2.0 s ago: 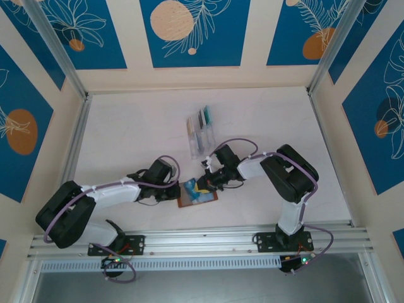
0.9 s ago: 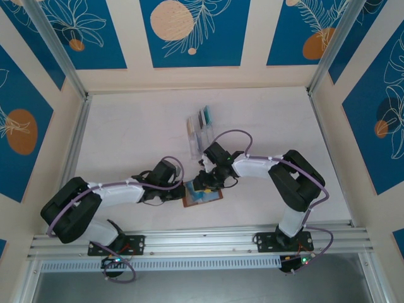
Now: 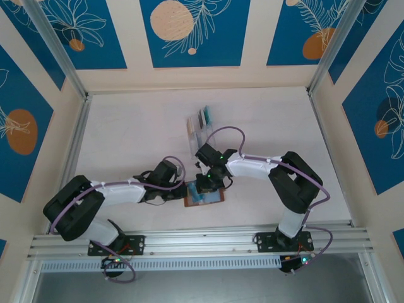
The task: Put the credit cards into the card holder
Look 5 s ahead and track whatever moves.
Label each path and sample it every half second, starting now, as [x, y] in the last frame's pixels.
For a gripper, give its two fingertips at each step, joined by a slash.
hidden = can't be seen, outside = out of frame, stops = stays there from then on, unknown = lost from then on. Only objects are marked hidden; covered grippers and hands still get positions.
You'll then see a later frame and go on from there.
robot's right gripper: [200, 192]/[202, 192] [198, 193]/[201, 193] [199, 192]/[210, 191] [209, 182]/[217, 180] [212, 184]/[217, 182] [214, 183]/[214, 183] [207, 186]/[208, 186] [210, 181]/[216, 179] [211, 182]/[218, 180] [212, 182]/[212, 182] [209, 183]/[209, 183]

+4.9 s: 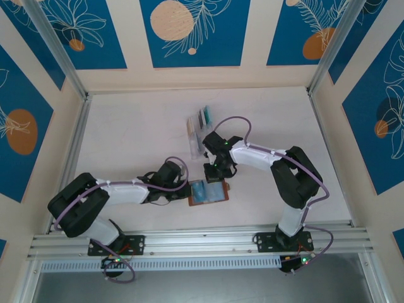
robot's left gripper: [191, 193]/[191, 193] [192, 193]/[192, 193] [191, 193]/[191, 193] [177, 195]/[180, 194] [175, 195]/[178, 194] [173, 190]/[176, 188] [181, 168]/[183, 166] [190, 158]/[191, 156] stops
robot's right gripper: [210, 182]/[210, 182] [197, 185]/[203, 186] [192, 191]/[201, 193] [190, 193]/[198, 194] [191, 189]/[201, 190] [194, 180]/[201, 180] [195, 142]/[200, 143] [195, 144]/[201, 143] [194, 145]/[199, 145] stops

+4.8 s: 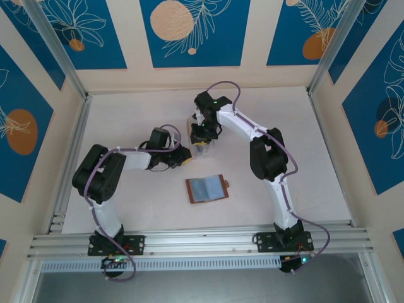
blue credit card: hidden hidden hidden [198, 134] [205, 145] [213, 155] [214, 167] [208, 180] [206, 187] [204, 187] [203, 186]
robot's left gripper: [191, 158]/[192, 156] [191, 158]/[192, 157] [191, 158]/[192, 157] [190, 159]/[191, 157] [183, 157]/[184, 156] [197, 185]/[199, 185] [194, 190]/[196, 190] [191, 192]/[193, 192] stops
robot's right gripper: [194, 144]/[197, 144] [194, 144]/[197, 144] [196, 142]/[197, 142] [201, 138]/[201, 138] [204, 134]/[204, 134] [215, 147]/[215, 147] [217, 171]/[217, 171] [212, 184]/[212, 184] [211, 189]/[211, 189] [210, 191]/[210, 191] [208, 188]/[208, 188]

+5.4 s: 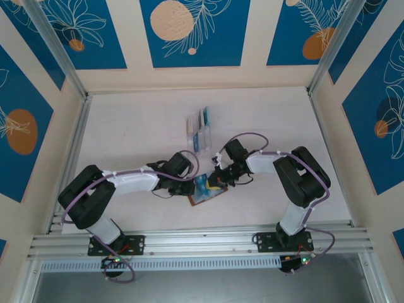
blue credit card: [203, 186] [203, 191] [200, 191] [196, 191] [195, 191] [195, 191] [199, 191] [202, 192] stops
robot's left gripper: [191, 192]/[193, 192] [191, 191]/[192, 191] [191, 191]/[192, 191] [185, 194]/[187, 194] [184, 198]/[184, 198] [185, 199]/[185, 199] [185, 199]/[185, 199] [185, 198]/[185, 198] [194, 187]/[195, 187] [196, 193]/[197, 193] [196, 196]/[196, 196]
robot's right gripper: [207, 188]/[207, 188] [209, 193]/[209, 194] [206, 194]/[206, 194] [203, 193]/[203, 193] [202, 194]/[203, 194] [199, 194]/[201, 194] [202, 192]/[209, 192] [206, 185]/[212, 185] [214, 183]/[221, 182] [215, 182]/[221, 180] [218, 181]/[218, 181]

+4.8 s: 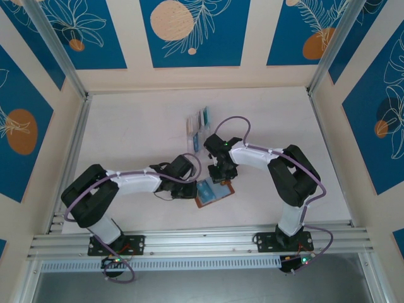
robot's right gripper: [217, 181]/[220, 181] [214, 184]/[214, 184] [205, 188]/[205, 187] [196, 193]/[203, 194] [201, 185]/[208, 185] [216, 186]/[225, 186] [216, 190]/[224, 189] [217, 189]/[217, 189] [203, 193]/[211, 193] [199, 192]/[207, 193] [219, 187]/[224, 188]

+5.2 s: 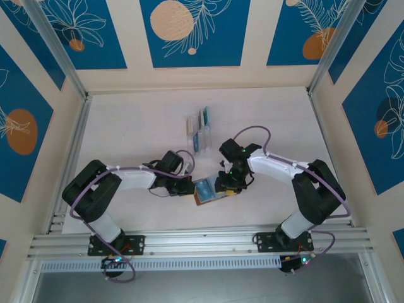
brown card holder with clear sleeves: [213, 189] [213, 189] [213, 189] [213, 188] [213, 187] [213, 186] [211, 185] [209, 183] stops
robot's left gripper: [194, 192]/[194, 192] [194, 192]/[194, 192] [194, 192]/[194, 192] [195, 193]/[195, 193] [196, 192]/[196, 192] [196, 191]/[196, 191] [196, 191]/[196, 191] [190, 187]/[191, 187] [185, 183]/[186, 183] [181, 175]/[182, 174] [183, 168]/[184, 167]
robot's right gripper: [219, 192]/[227, 193] [215, 194]/[223, 196] [212, 196]/[221, 198] [208, 198]/[218, 201] [207, 197]/[217, 200] [210, 190]/[218, 192] [203, 188]/[212, 189] [196, 190]/[205, 191] [196, 175]/[205, 176] [199, 148]/[205, 148] [195, 139]/[202, 139]

